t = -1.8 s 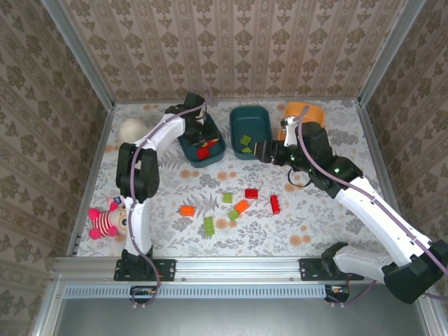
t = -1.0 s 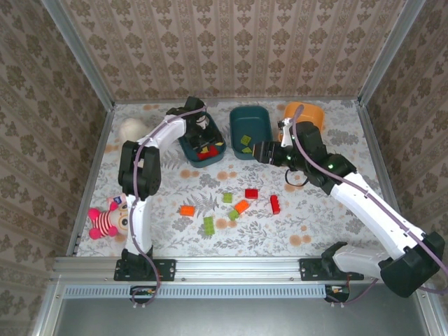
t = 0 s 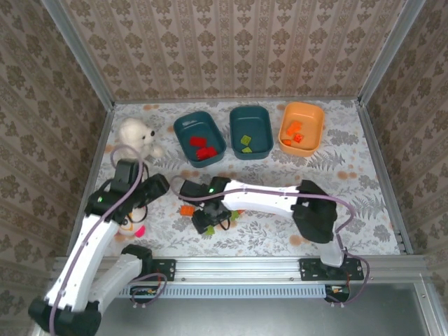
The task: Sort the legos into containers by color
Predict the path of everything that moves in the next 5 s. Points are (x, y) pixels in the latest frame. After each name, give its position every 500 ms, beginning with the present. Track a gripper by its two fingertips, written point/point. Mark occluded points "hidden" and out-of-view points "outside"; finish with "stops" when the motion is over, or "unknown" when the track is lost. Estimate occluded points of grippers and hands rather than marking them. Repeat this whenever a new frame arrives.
long green brick: (209, 225) (209, 225) (212, 222) (225, 208) stops
small green brick: hidden hidden hidden (230, 191) (230, 191) (230, 191) (230, 191) (231, 188) (233, 182) hidden hidden
robot's left gripper: (149, 192)/(164, 183) (143, 212)/(158, 204) (146, 213)/(160, 205) (176, 201)/(189, 194) (180, 193)/(193, 186) (179, 192)/(192, 185) (171, 194)/(184, 186) (170, 197)/(183, 189) (171, 196)/(183, 188) (177, 179)/(190, 171) (179, 173)/(191, 165)
robot's right gripper: (203, 226)/(219, 218) (203, 232)/(219, 227) (210, 223)/(214, 222) (242, 149)/(246, 149) (240, 162)/(244, 162) (250, 137)/(254, 138) (227, 176)/(244, 173) (224, 193)/(239, 187) (228, 190)/(234, 188) (256, 127)/(263, 127) (255, 140)/(262, 140)

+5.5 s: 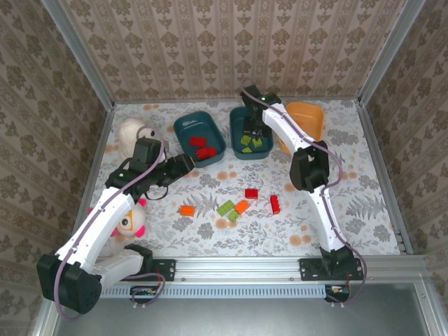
medium red brick: (251, 194) (251, 194) (251, 194) hidden hidden hidden (210, 129) (211, 135) stops
robot's left gripper: (179, 173)/(191, 165) (212, 177)/(228, 177) (238, 183)/(255, 191) (248, 186)/(257, 202) (253, 193)/(255, 198) (240, 169)/(245, 173) (209, 126)/(214, 125) (207, 134)/(212, 132) (204, 136)/(215, 130) (184, 133)/(199, 125) (147, 185)/(166, 171)
robot's right gripper: (249, 134)/(261, 135) (263, 151)/(278, 154) (290, 189)/(308, 195) (296, 193)/(315, 199) (294, 190)/(313, 196) (288, 188)/(307, 192) (271, 179)/(289, 182) (270, 176)/(288, 180) (267, 173)/(285, 176) (227, 190)/(246, 182) (215, 210)/(235, 197)

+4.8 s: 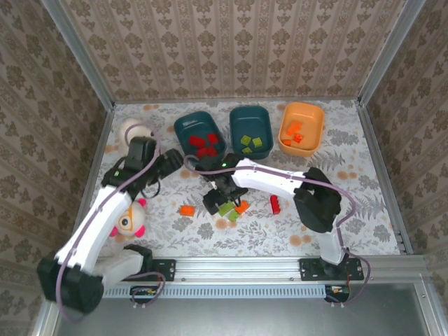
long green brick: (225, 208) (225, 208) (226, 208) (226, 208) hidden hidden (244, 133) stops
robot's left gripper: (159, 170)/(178, 159) (141, 196)/(160, 182) (143, 196)/(162, 182) (149, 195)/(168, 181) (178, 192)/(199, 186) (181, 189)/(202, 183) (174, 189)/(196, 183) (167, 189)/(190, 183) (168, 182)/(190, 176) (223, 182)/(243, 180) (261, 202)/(279, 200)
robot's right gripper: (216, 208)/(236, 195) (218, 213)/(235, 202) (220, 214)/(234, 205) (222, 203)/(235, 195) (238, 139)/(252, 138) (240, 126)/(253, 128) (239, 130)/(253, 133) (240, 112)/(257, 117) (261, 96)/(279, 100) (276, 170)/(292, 173) (293, 183)/(310, 187)

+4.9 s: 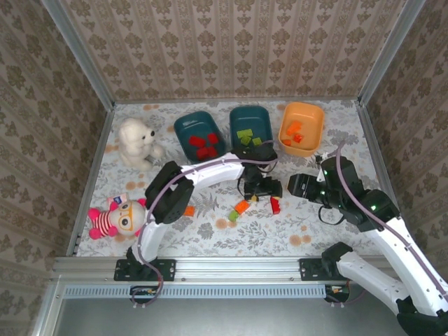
long red brick: (275, 204) (274, 204) (259, 186) (232, 158) (204, 131) stops
orange brick: (242, 207) (242, 207) (242, 207) (242, 207) (242, 207) (242, 207) (242, 207) (242, 207) (242, 207) (259, 180) (277, 154)
robot's left gripper: (258, 200)/(276, 198) (268, 204)/(281, 203) (267, 200)/(272, 200) (215, 144)/(220, 142) (198, 126)/(202, 123) (200, 131)/(208, 125) (194, 125)/(205, 117) (180, 165)/(197, 158) (166, 186)/(184, 181) (171, 186)/(188, 181) (188, 180)/(204, 175)
robot's right gripper: (291, 182)/(308, 186) (297, 187)/(314, 191) (295, 188)/(312, 193) (270, 190)/(286, 192) (254, 182)/(269, 184) (252, 177)/(269, 179) (245, 178)/(261, 183) (236, 194)/(251, 206) (235, 201)/(245, 211) (236, 205)/(241, 211) (257, 164)/(263, 168)

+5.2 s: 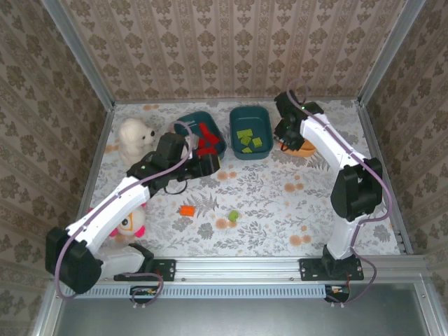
orange brick: (284, 144) (298, 136) (304, 133) (300, 135) (298, 138) (299, 141) hidden hidden (303, 141) stops
robot's left gripper: (202, 168)/(218, 164) (221, 150)/(237, 147) (219, 149)/(235, 145) (216, 154)/(232, 150) (213, 154)/(229, 150) (212, 154)/(229, 150) (212, 154)/(228, 150) (169, 176)/(186, 168) (133, 216)/(151, 204) (128, 224)/(147, 213) (130, 223)/(149, 211)
robot's right gripper: (281, 142)/(287, 146) (303, 131)/(309, 133) (303, 130)/(310, 132) (302, 130)/(309, 132) (292, 139)/(299, 141) (294, 139)/(301, 143) (293, 135)/(307, 142) (244, 144)/(259, 143) (190, 216)/(203, 201) (187, 212)/(196, 200) (191, 209)/(195, 203)

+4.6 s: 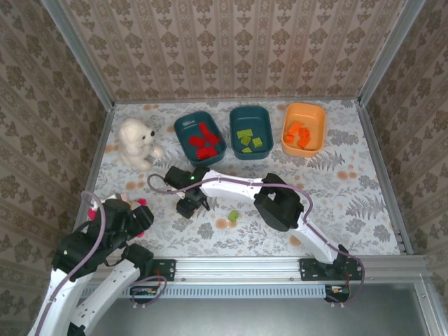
small green brick: (233, 216) (233, 216) (233, 216) (233, 216) (233, 216) (233, 216) (233, 216) (233, 216) (233, 216) (234, 210) (245, 170)
robot's left gripper: (128, 224)/(147, 213) (132, 222)/(150, 211) (168, 191)/(186, 183) (202, 159)/(220, 153) (217, 151)/(235, 146) (218, 151)/(236, 146) (194, 159)/(212, 152) (172, 184)/(190, 177) (171, 193)/(189, 186) (170, 196)/(188, 188) (174, 194)/(190, 186)
robot's right gripper: (187, 212)/(196, 200) (192, 207)/(196, 202) (257, 129)/(264, 128) (297, 115)/(303, 116) (305, 119)/(311, 122) (298, 116)/(310, 123) (264, 121)/(279, 124) (233, 196)/(251, 192) (230, 208)/(244, 212) (229, 215)/(238, 219) (232, 197)/(238, 198)

